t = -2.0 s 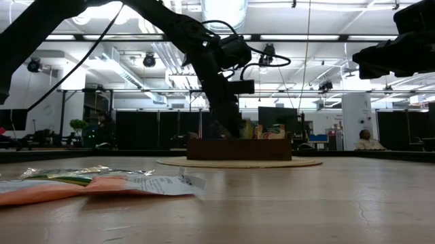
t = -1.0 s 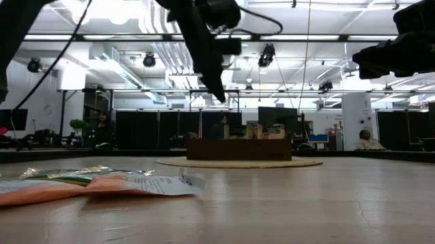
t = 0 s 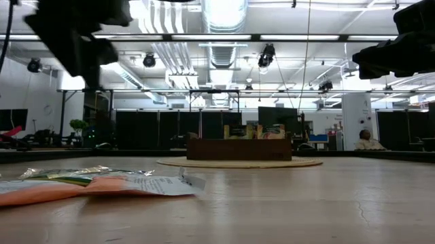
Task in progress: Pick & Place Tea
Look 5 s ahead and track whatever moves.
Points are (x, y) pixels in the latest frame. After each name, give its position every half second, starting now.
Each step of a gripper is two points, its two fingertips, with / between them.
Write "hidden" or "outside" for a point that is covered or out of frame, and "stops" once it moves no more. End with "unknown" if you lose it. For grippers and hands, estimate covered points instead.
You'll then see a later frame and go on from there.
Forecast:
green and yellow tea packet: (65, 173) (65, 173) (65, 173) (65, 173) (65, 174) (60, 174) (55, 175) (54, 175) (54, 175) (54, 175) (58, 173)
green and yellow tea packet: (99, 178) (99, 178) (99, 178) (99, 178) (99, 178) (102, 178) (105, 178) stops
robot's left gripper: (95, 84)/(79, 71) (78, 110)/(70, 100) (76, 152)/(71, 150) (70, 165)/(62, 163) (76, 172)/(70, 169) (76, 168)/(76, 168) (78, 145)/(78, 145) (71, 133)/(67, 128) (73, 139)/(66, 135) (74, 157)/(64, 158) (79, 174)/(70, 178)

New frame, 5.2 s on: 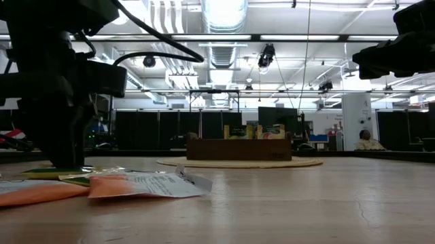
green and yellow tea packet: (60, 172) (100, 143) (140, 113) (179, 91) (214, 101) (236, 115) (241, 127) (240, 130) stops
robot's left gripper: (77, 175)/(70, 178) (74, 169)/(74, 169) (141, 101)/(141, 101) (187, 83)/(187, 83) (222, 96)/(222, 96) (241, 110)/(241, 110) (245, 115)/(245, 115) (240, 119)/(240, 119) (240, 118)/(240, 118) (239, 116)/(240, 122) (239, 117)/(240, 123)

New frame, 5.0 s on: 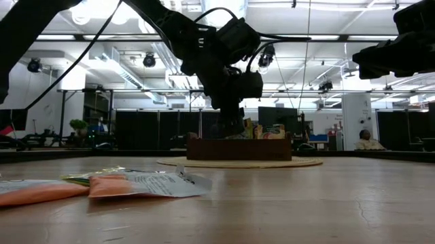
robot's left gripper: (239, 117)/(240, 123) (238, 115)/(239, 124) (235, 109)/(237, 123) (241, 108)/(242, 121) (240, 109)/(241, 123) (233, 91)/(235, 104) (202, 73)/(203, 78) (159, 62)/(141, 58) (132, 104)/(99, 103) (151, 132)/(124, 136) (153, 161)/(125, 167)

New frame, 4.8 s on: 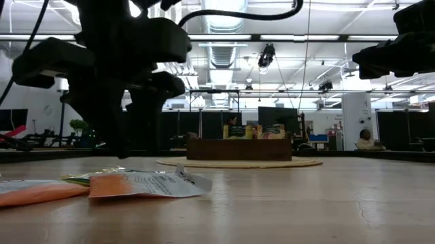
green and yellow tea packet: (109, 178) (122, 180) (161, 140) (203, 108) (227, 105) (238, 119) (237, 127) (236, 134) stops
robot's left gripper: (158, 149)/(131, 154) (154, 173)/(139, 177) (168, 144)/(168, 144) (217, 93)/(217, 93) (229, 99)/(229, 99) (241, 112)/(241, 112) (237, 121)/(237, 121) (237, 124)/(237, 124) (237, 121)/(238, 127) (236, 114)/(238, 124) (237, 115)/(239, 126)

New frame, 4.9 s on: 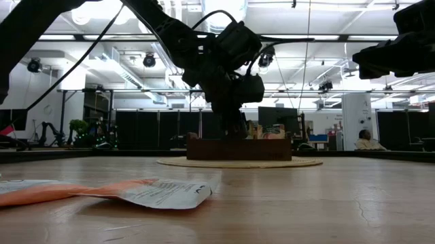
robot's left gripper: (237, 115)/(239, 126) (237, 117)/(240, 128) (232, 104)/(234, 115) (207, 74)/(209, 81) (156, 55)/(149, 55) (64, 69)/(38, 64) (19, 86)/outside outside outside (3, 153)/outside outside

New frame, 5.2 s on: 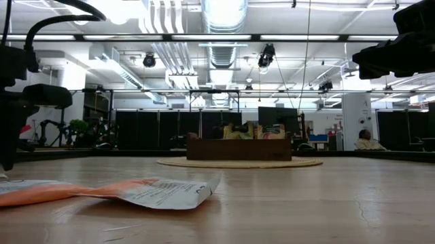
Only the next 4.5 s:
orange and white tea packet: (1, 178) (1, 175) (10, 160) (59, 133) (145, 103) (190, 98) (210, 108) (211, 124) (211, 128) (211, 131)
robot's left gripper: outside outside outside (112, 89)/(112, 89) (170, 79)/(170, 79) (197, 91)/(197, 91) (213, 99)/(213, 99) (213, 115)/(213, 115) (212, 118)/(212, 118) (215, 118)/(215, 120)

